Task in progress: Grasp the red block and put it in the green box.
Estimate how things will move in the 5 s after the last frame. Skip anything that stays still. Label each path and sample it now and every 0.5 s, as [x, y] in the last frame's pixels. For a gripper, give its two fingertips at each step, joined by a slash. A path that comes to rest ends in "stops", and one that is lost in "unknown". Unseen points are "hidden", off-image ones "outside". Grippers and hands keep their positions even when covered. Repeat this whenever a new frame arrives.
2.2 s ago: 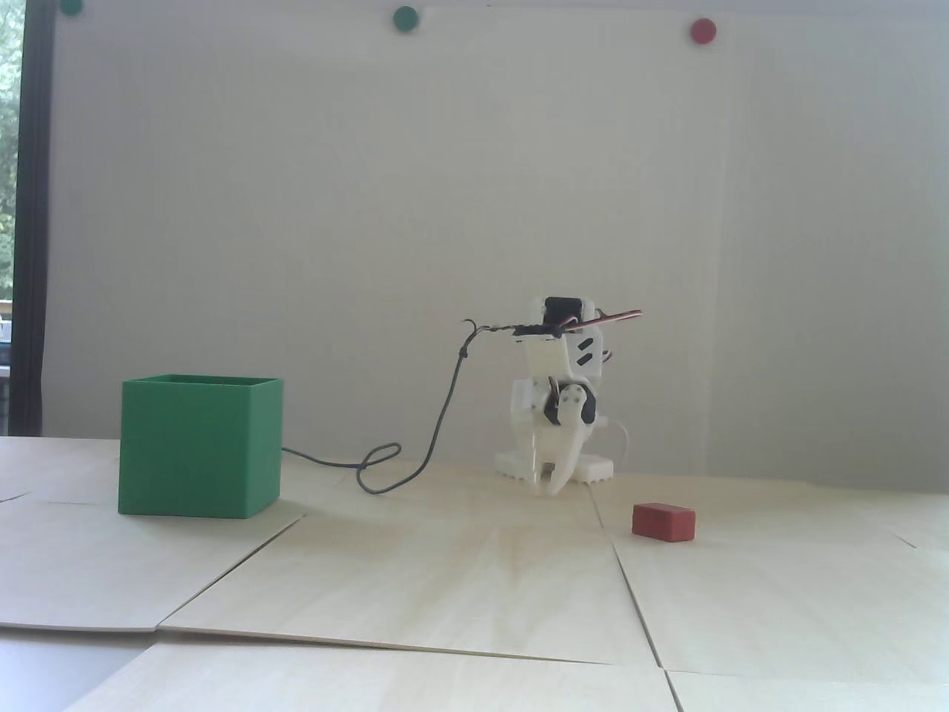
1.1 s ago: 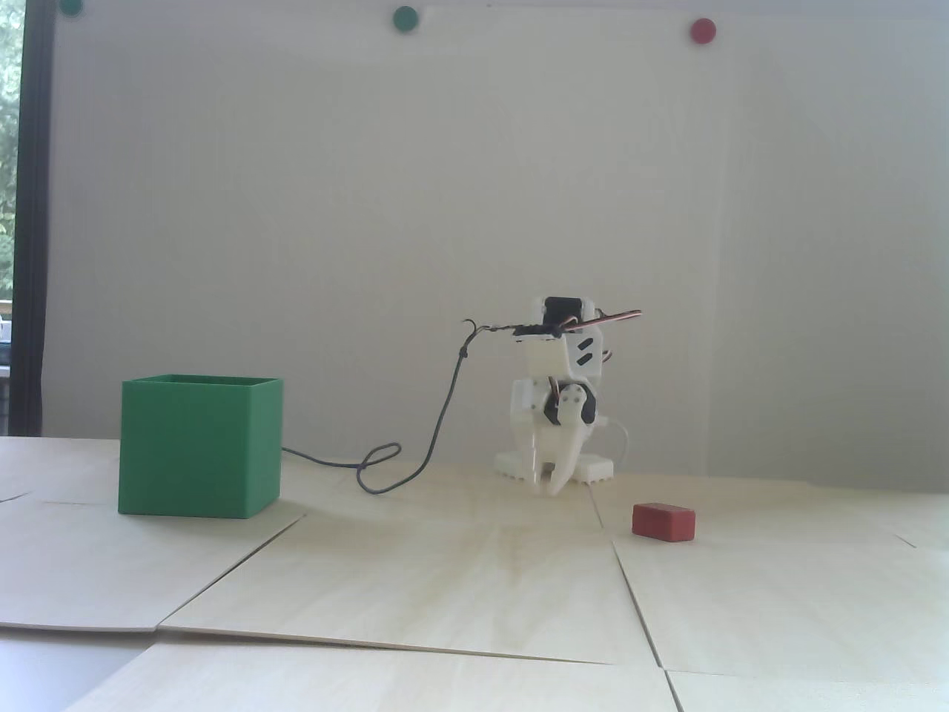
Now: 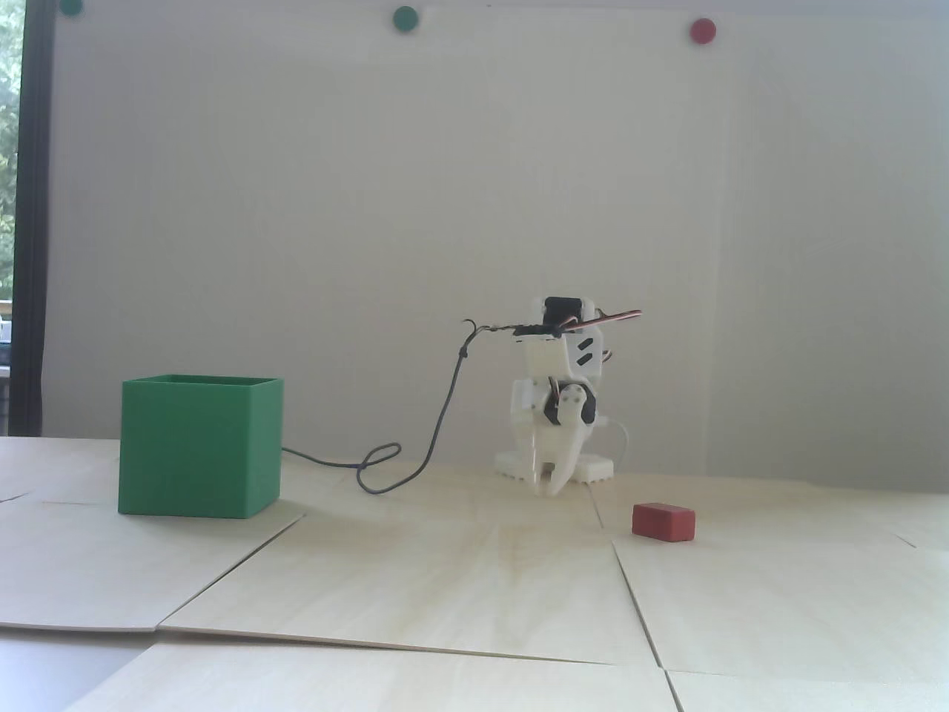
gripper: [548, 492]/[548, 492] [551, 492]/[551, 492] [591, 409]/[617, 404] [613, 461]/[643, 458] [628, 464]/[658, 460] [660, 485]/[690, 483] [653, 482]/[683, 482] [652, 452]/[681, 451] [686, 452]/[714, 451] [682, 453]/[709, 453] [682, 444]/[709, 444]

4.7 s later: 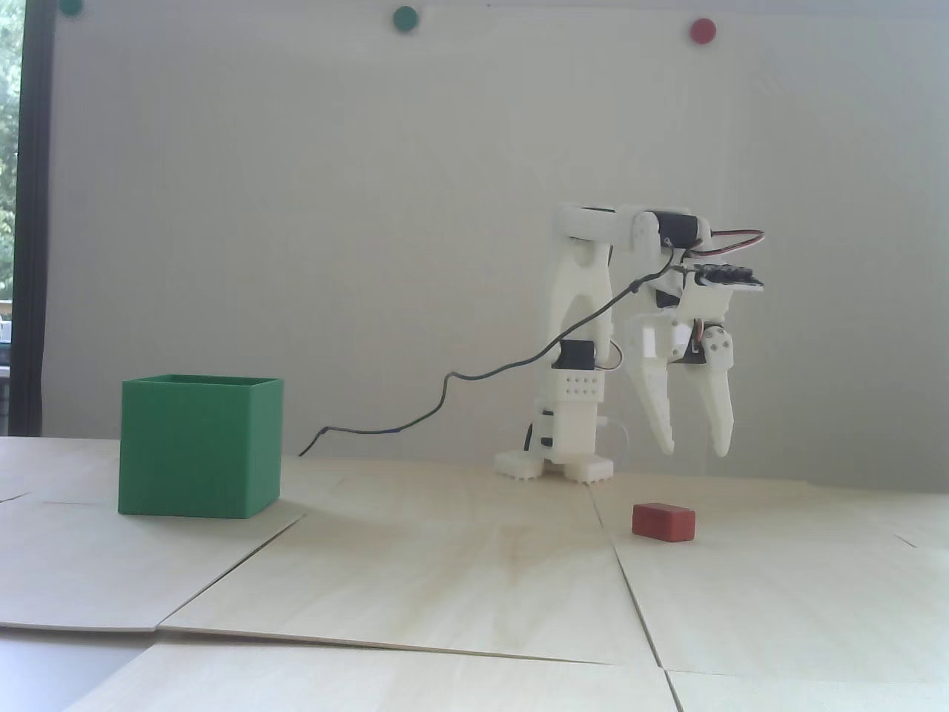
gripper: [682, 453]/[709, 453] [677, 431]/[703, 431] [606, 461]/[635, 462] [609, 470]/[638, 471] [623, 471]/[650, 472] [613, 473]/[640, 474] [600, 483]/[629, 484] [627, 478]/[654, 479] [623, 470]/[650, 471] [615, 490]/[643, 491] [614, 489]/[640, 489]

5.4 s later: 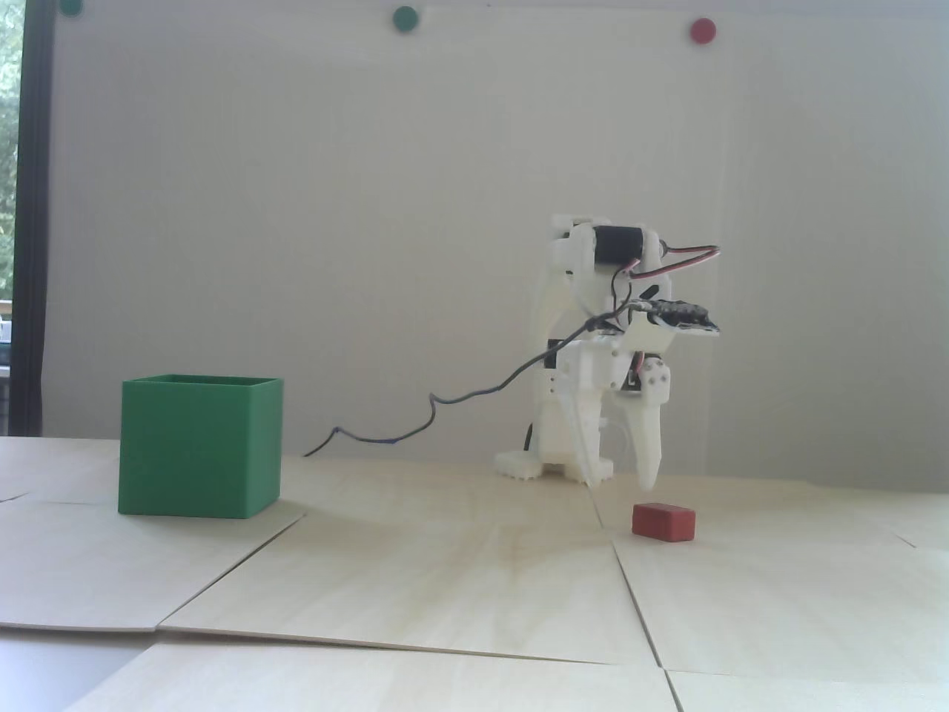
gripper: [607, 490]/[635, 491] [625, 499]/[652, 499] [639, 499]/[665, 500] [661, 519]/[689, 519] [657, 526]/[691, 526] [674, 542]/[675, 542] [674, 539]/[693, 539] [646, 538]/[682, 539] [647, 538]/[684, 539] [645, 491]/[681, 491] [638, 497]/[674, 498]

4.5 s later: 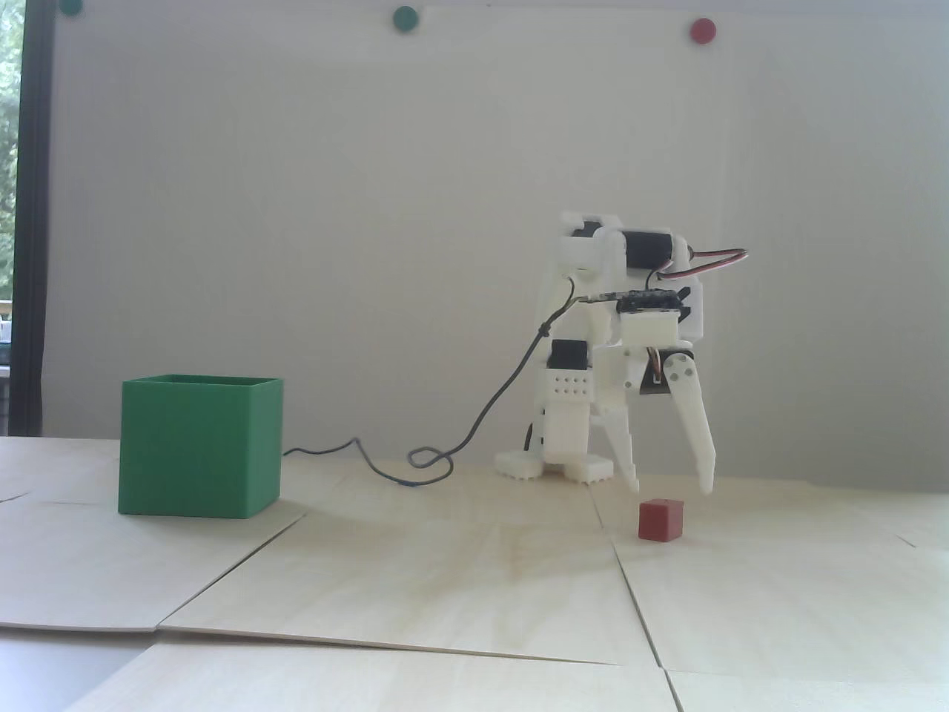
gripper: [645, 491]/[681, 491] [638, 497]/[674, 498] [641, 509]/[677, 509] [635, 491]/[670, 491] [640, 497]/[676, 496] [651, 501]/[686, 499] [648, 497]/[682, 497] [648, 513]/[682, 514] [655, 480]/[689, 480] [633, 488]/[668, 489] [639, 504]/[674, 505]

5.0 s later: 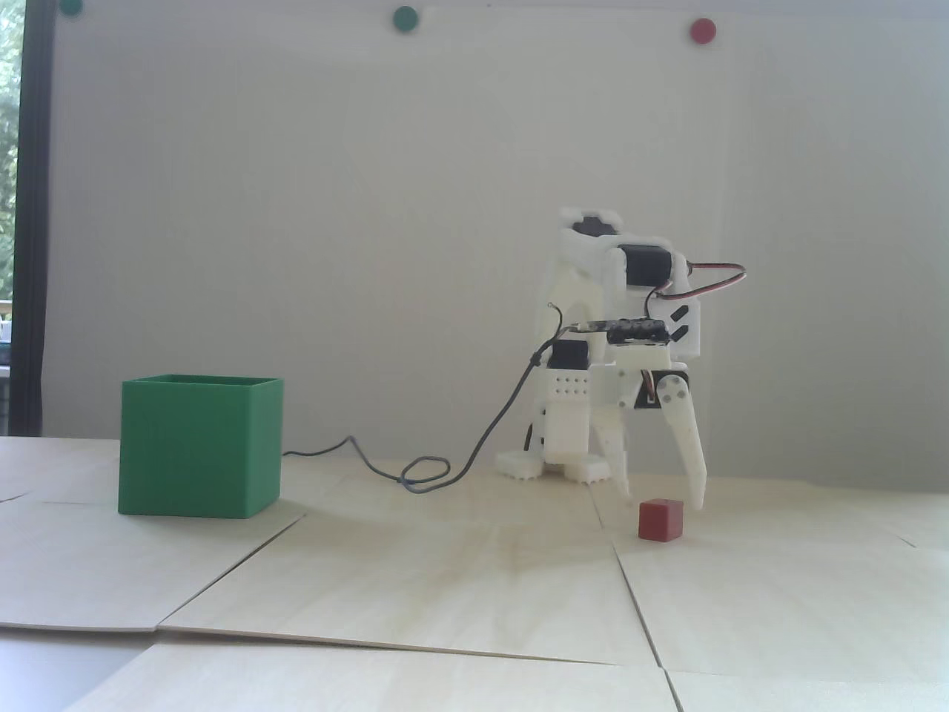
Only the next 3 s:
red block: [660, 521] [663, 521] [673, 523] [576, 446] [385, 336] [288, 320] hidden
gripper: [639, 504]/[674, 505] [655, 538]/[690, 540] [676, 543]/[688, 543] [611, 452]/[623, 451] [269, 325]/[270, 322] [244, 336]/[245, 333] [212, 307]/[214, 302]

